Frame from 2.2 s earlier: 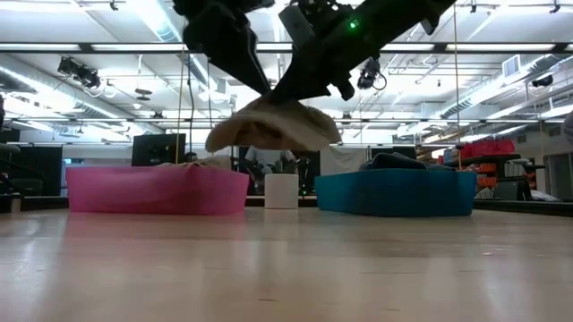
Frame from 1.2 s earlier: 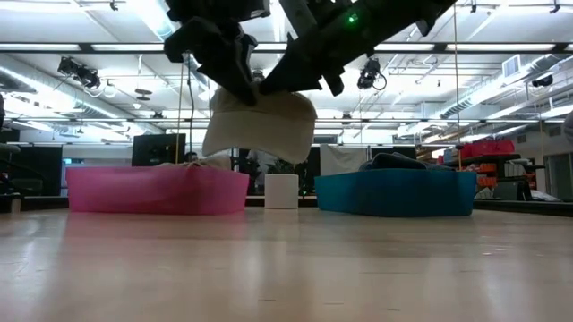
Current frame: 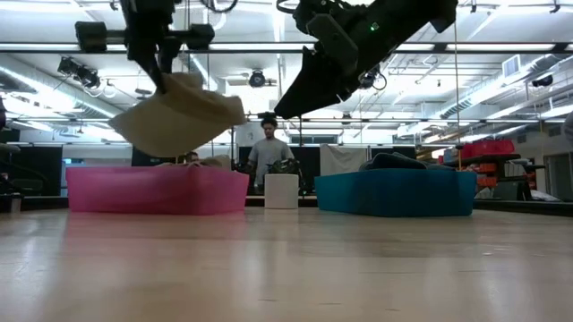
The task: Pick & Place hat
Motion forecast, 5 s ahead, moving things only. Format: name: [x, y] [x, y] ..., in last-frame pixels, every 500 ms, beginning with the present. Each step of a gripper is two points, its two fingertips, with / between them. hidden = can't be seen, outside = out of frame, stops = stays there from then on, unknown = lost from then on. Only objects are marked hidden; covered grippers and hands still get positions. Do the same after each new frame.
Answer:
beige baseball cap: [178, 115] [175, 148] [182, 150] [190, 149] [188, 148] [183, 148] [180, 149] [182, 154] [184, 157] [184, 157] [175, 161]
robot's left gripper: [168, 93]/[168, 93] [163, 139]/[162, 139] [180, 142]/[176, 143] [188, 140]/[185, 141] [188, 140]/[186, 140] [190, 140]/[185, 142] [190, 139]/[186, 141] [193, 137]/[188, 140] [191, 133]/[179, 142] [191, 108]/[187, 116] [197, 141]/[198, 141]
robot's right gripper: [278, 112]/[283, 115] [278, 120]/[284, 122] [260, 108]/[266, 110] [235, 119]/[245, 124] [208, 153]/[219, 153] [206, 141]/[207, 142] [193, 136]/[195, 136] [188, 136]/[197, 138] [189, 137]/[201, 138] [246, 92]/[253, 94] [348, 36]/[348, 36]

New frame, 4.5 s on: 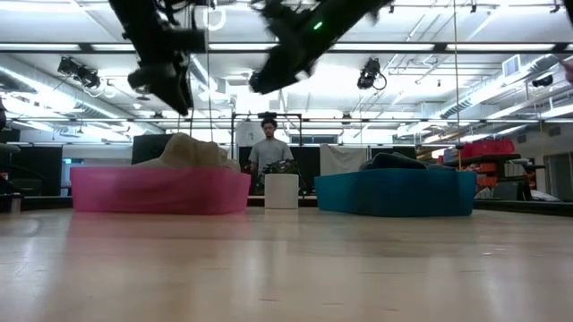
beige baseball cap: [184, 157] [175, 161] [166, 165] [162, 167] stops
pink fabric bin: [160, 191] [153, 191] [146, 191] stops
robot's left gripper: [191, 108]/[187, 116] [197, 141]/[198, 141] [161, 187]/[161, 187] [200, 129]/[200, 129] [190, 167]/[190, 167] [175, 204]/[175, 204] [189, 167]/[189, 167] [183, 63]/[183, 63] [176, 54]/[176, 54] [168, 43]/[168, 43] [166, 55]/[166, 55]
robot's right gripper: [246, 92]/[253, 94] [348, 36]/[348, 36] [365, 45]/[365, 45] [367, 57]/[367, 57] [364, 56]/[365, 56] [365, 56]/[365, 56] [365, 56]/[365, 56] [376, 17]/[376, 17] outside [476, 21]/[474, 22] [464, 46]/[463, 47]

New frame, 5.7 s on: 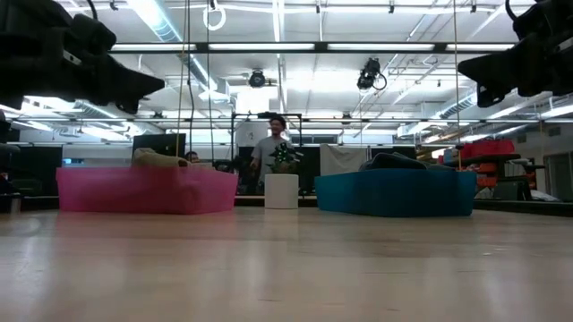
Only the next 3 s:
robot's left gripper: [163, 82]/[163, 82] [158, 94]/[158, 94] [151, 89]/[151, 89] stops

